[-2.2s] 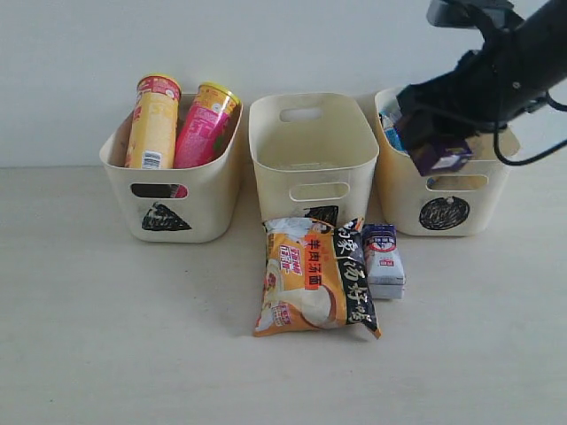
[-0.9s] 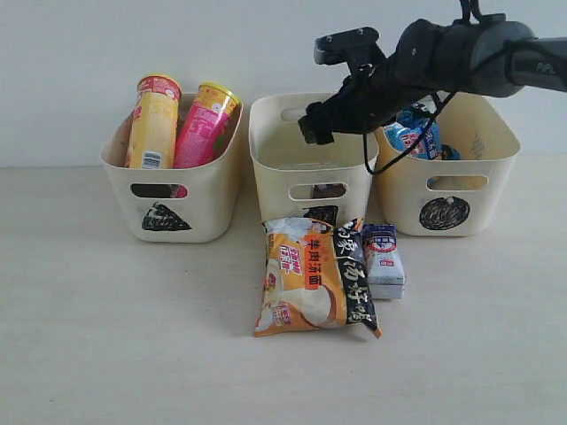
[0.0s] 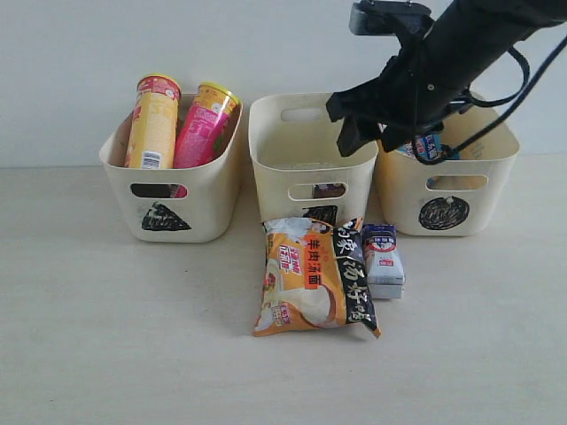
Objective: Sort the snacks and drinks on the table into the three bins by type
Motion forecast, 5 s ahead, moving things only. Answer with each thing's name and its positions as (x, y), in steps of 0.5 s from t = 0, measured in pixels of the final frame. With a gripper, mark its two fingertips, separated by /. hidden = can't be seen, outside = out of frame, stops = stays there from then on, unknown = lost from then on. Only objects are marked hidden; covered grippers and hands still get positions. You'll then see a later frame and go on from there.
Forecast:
blue and white milk carton: (383, 261) (383, 261) (383, 261) (384, 261) (384, 261) (407, 244) (434, 195) (401, 62) (372, 96) (343, 131) (319, 161)
robot's right gripper: (338, 149)/(378, 146) (340, 234)/(384, 226) (345, 273)/(411, 264) (362, 250)/(425, 244) (362, 264)/(420, 260) (381, 256)/(414, 255) (405, 201)/(442, 194) (373, 72)/(410, 63) (325, 100)/(354, 94) (313, 130)/(343, 126) (315, 93)/(351, 89)

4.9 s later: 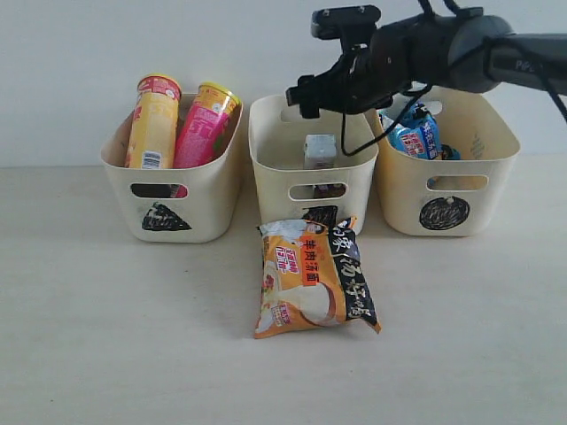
blue and white milk carton: (320, 158) (318, 172) (318, 172) (318, 172) (318, 172) (318, 172) (318, 172) (318, 172) (318, 172) (318, 172) hidden
orange instant noodle bag: (314, 278) (314, 278) (314, 278) (314, 278) (314, 278) (314, 278) (308, 280) (300, 282) (301, 279) (316, 235) (346, 136)
robot's right gripper: (305, 106)/(352, 100) (345, 106)/(345, 106) (371, 178)/(371, 178) (338, 249)/(338, 249) (374, 245)/(374, 245) (353, 273)/(393, 298) (333, 253)/(373, 282) (291, 266)/(332, 290) (304, 278)/(323, 288) (326, 222)/(333, 225) (353, 118)/(361, 120)

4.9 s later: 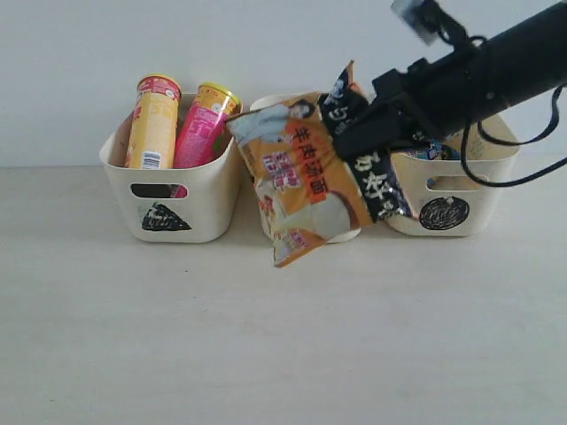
orange instant noodle bag: (317, 166) (441, 53) (477, 82) (466, 133) stops
robot's right gripper: (334, 150)/(341, 152) (472, 13)/(482, 15) (482, 83)/(492, 83) (496, 8)/(537, 7) (565, 25)/(565, 25) outside outside outside outside outside outside

